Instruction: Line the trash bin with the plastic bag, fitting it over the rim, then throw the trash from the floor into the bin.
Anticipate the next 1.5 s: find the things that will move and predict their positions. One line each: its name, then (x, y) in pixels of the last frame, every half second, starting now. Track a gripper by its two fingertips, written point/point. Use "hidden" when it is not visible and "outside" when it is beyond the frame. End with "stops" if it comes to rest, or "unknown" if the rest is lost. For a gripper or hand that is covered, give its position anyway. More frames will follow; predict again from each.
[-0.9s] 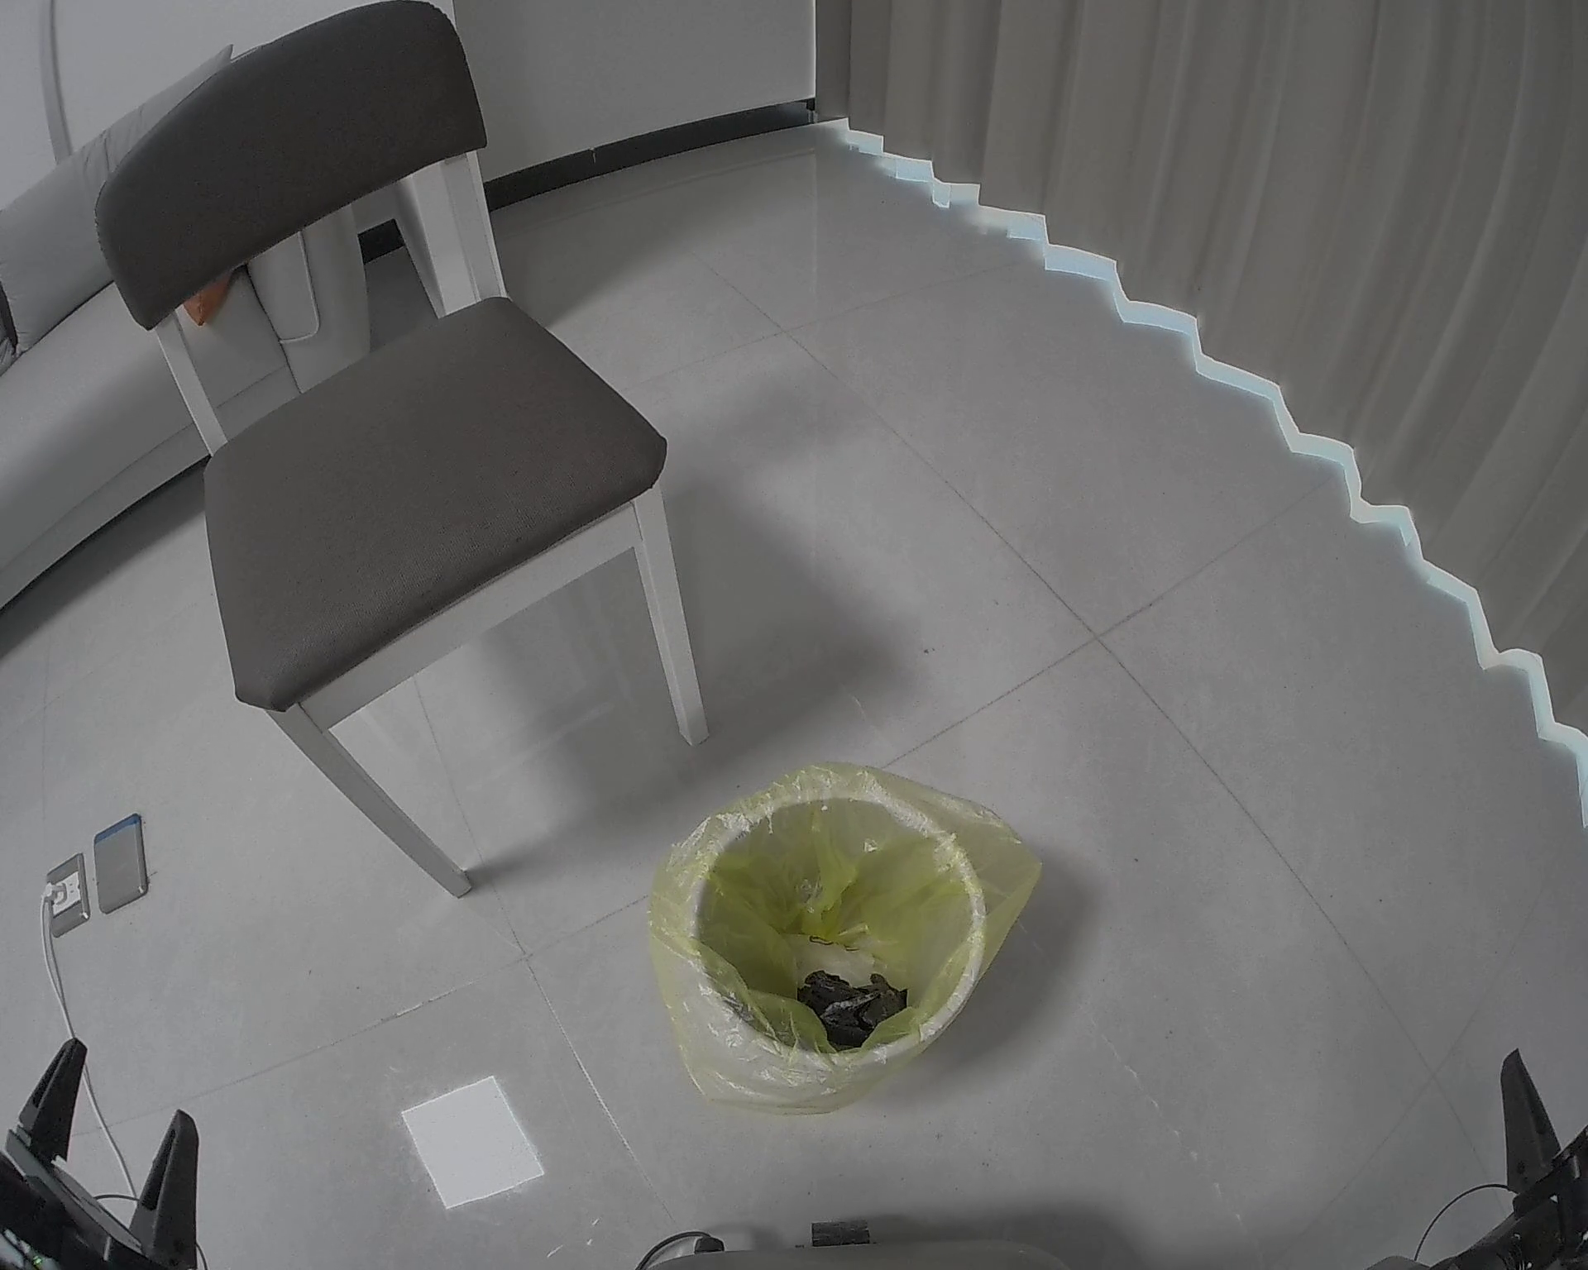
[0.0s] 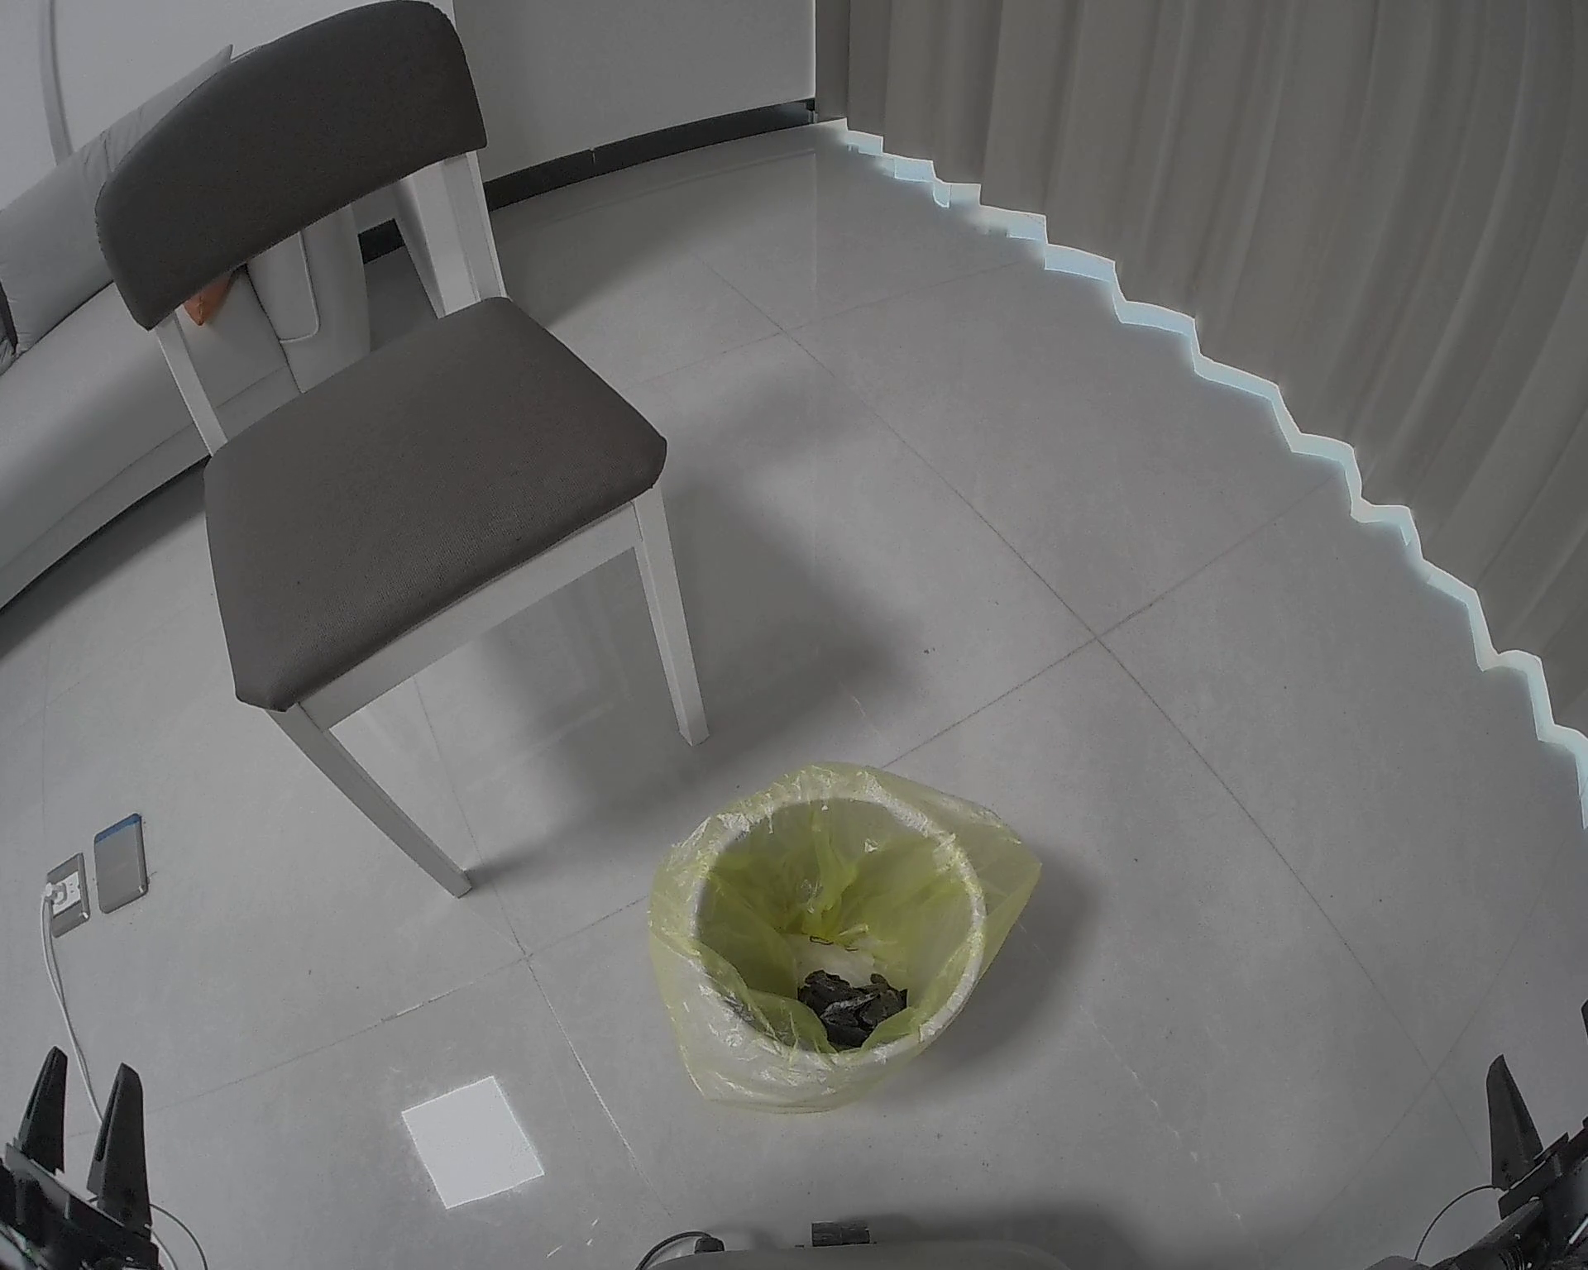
robot's left gripper: (67, 1062)/(145, 1087) (73, 1063)/(183, 1119) (85, 1073)/(197, 1132) (82, 1068)/(196, 1130)

